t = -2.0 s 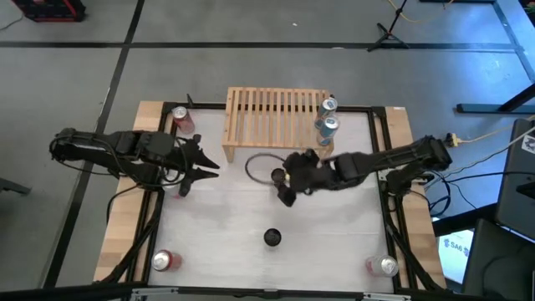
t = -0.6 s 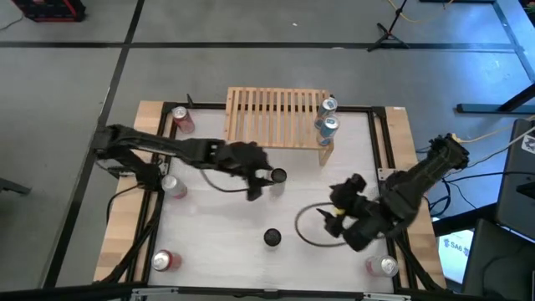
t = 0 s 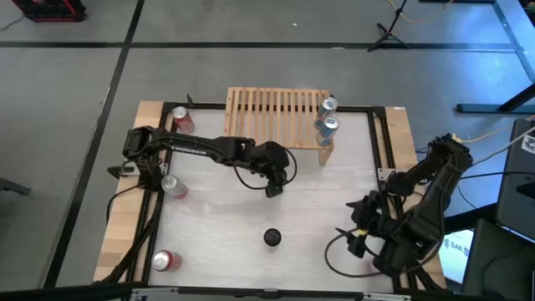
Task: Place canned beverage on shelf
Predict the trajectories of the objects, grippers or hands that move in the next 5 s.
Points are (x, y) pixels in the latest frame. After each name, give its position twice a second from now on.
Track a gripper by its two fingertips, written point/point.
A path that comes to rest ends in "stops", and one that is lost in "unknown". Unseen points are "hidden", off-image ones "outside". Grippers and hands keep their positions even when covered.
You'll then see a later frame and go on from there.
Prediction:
tall silver can with black top: (278, 183) (278, 183) (278, 183) (278, 183) hidden hidden hidden (287, 128) (292, 115) stops
robot's left gripper: (284, 170)/(287, 182) (287, 169)/(289, 182) (285, 165)/(289, 183) (282, 162)/(286, 181) (284, 169)/(286, 187) (283, 173)/(285, 185) (289, 155)/(293, 168) (286, 106)/(292, 118) (300, 102)/(304, 114) stops
robot's right gripper: (336, 228)/(346, 206) (338, 228)/(348, 206) (338, 227)/(348, 205) (338, 227)/(349, 205) (339, 227)/(349, 205) (339, 225)/(349, 202) (344, 218)/(354, 196) (345, 215)/(355, 193) (345, 207)/(357, 186) stops

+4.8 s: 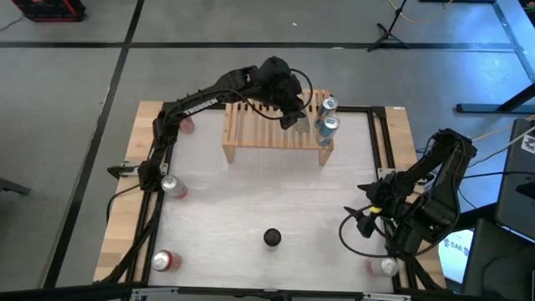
tall silver can with black top: (296, 116) (295, 115) (295, 115) (295, 115) (268, 121) (260, 127) (262, 128) (264, 127) (267, 134) (271, 171) (275, 200)
robot's left gripper: (300, 102)/(304, 114) (300, 99)/(304, 112) (300, 101)/(304, 114) (299, 99)/(305, 114) (299, 99)/(304, 114) (276, 98)/(281, 114) (251, 130)/(252, 146) (251, 136)/(252, 148) (260, 130)/(263, 143) (262, 192)/(261, 206) (266, 196)/(262, 210)
robot's right gripper: (345, 207)/(357, 188) (345, 207)/(358, 187) (345, 207)/(358, 187) (345, 207)/(358, 187) (345, 207)/(358, 188) (345, 207)/(358, 188) (345, 208)/(358, 188) (345, 208)/(358, 188) (347, 216)/(359, 196) (330, 226)/(338, 202) (302, 209)/(309, 183)

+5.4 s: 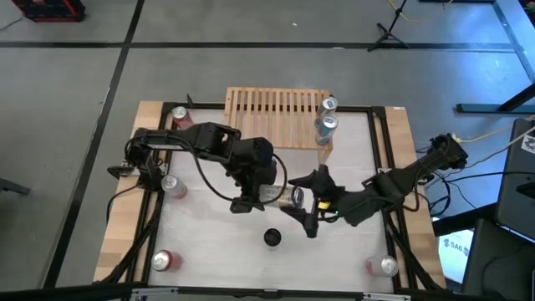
tall silver can with black top: (277, 196) (281, 183) (290, 162) (289, 150) (286, 145) (284, 136) (283, 128) (282, 127) (268, 134) (264, 158) (260, 183)
robot's left gripper: (267, 194)/(263, 208) (270, 183)/(266, 200) (239, 131)/(238, 155) (249, 118)/(250, 147) (270, 120)/(271, 150) (273, 114)/(275, 146) (283, 103)/(289, 132) (284, 108)/(288, 130) (252, 111)/(253, 133) (252, 160)/(251, 177) (270, 181)/(267, 195)
robot's right gripper: (280, 206)/(289, 182) (284, 199)/(289, 184) (310, 169)/(311, 154) (310, 157)/(299, 143) (308, 158)/(294, 144) (311, 142)/(297, 128) (304, 141)/(294, 125) (303, 139)/(294, 123) (302, 159)/(291, 137) (300, 189)/(296, 172) (295, 204)/(295, 187)

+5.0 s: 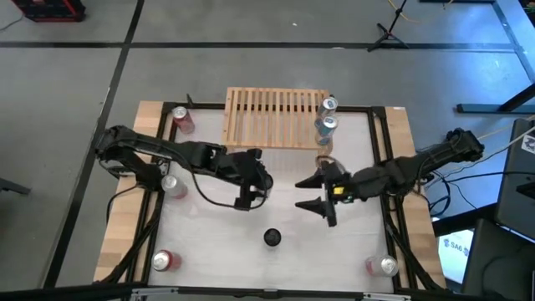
tall silver can with black top: (260, 183) (261, 194) (261, 198) stops
robot's left gripper: (270, 181)/(267, 195) (270, 188)/(267, 202) (268, 192)/(265, 205) (269, 191)/(265, 206) (270, 181)/(265, 200) (242, 185)/(242, 205) (242, 205)/(244, 223) (251, 197)/(257, 212) (249, 189)/(256, 203) (241, 193)/(248, 208) (248, 191)/(256, 205)
robot's right gripper: (295, 204)/(295, 187) (283, 209)/(286, 192) (281, 203)/(285, 187) (281, 202)/(284, 186) (281, 204)/(285, 188) (282, 199)/(287, 183) (279, 192)/(289, 178) (270, 188)/(279, 176) (270, 192)/(278, 179) (273, 202)/(280, 188) (263, 186)/(272, 174)

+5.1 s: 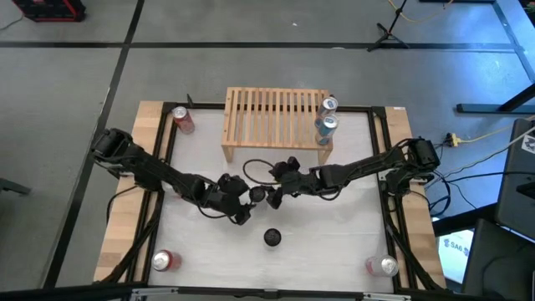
tall silver can with black top: (258, 199) (258, 200) (258, 202) (258, 202) (258, 202) (258, 202) (258, 202) (259, 202) (260, 202) (261, 198) (266, 178)
robot's left gripper: (247, 190)/(256, 204) (241, 183)/(250, 197) (239, 190)/(246, 205) (222, 189)/(225, 207) (212, 182)/(212, 200) stops
robot's right gripper: (261, 188)/(269, 175) (267, 200)/(274, 187) (267, 208)/(272, 192) (255, 201)/(260, 185) (244, 194)/(251, 175) (247, 199)/(253, 180) (252, 208)/(256, 189) (252, 202)/(257, 184) (255, 202)/(259, 187) (256, 199)/(260, 186) (263, 177)/(267, 161)

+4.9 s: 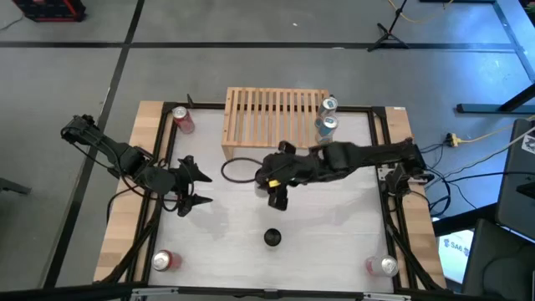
tall silver can with black top: (262, 184) (279, 153) (303, 114) (304, 105) (306, 107) stops
robot's right gripper: (260, 184)/(264, 169) (277, 150)/(282, 135) (299, 115)/(305, 101) (301, 105)/(306, 91) (302, 106)/(307, 93) (303, 110)/(306, 97) (304, 112)/(307, 99) (304, 114)/(306, 97) (302, 111)/(305, 94) (299, 108)/(303, 89) (287, 177)/(290, 157)

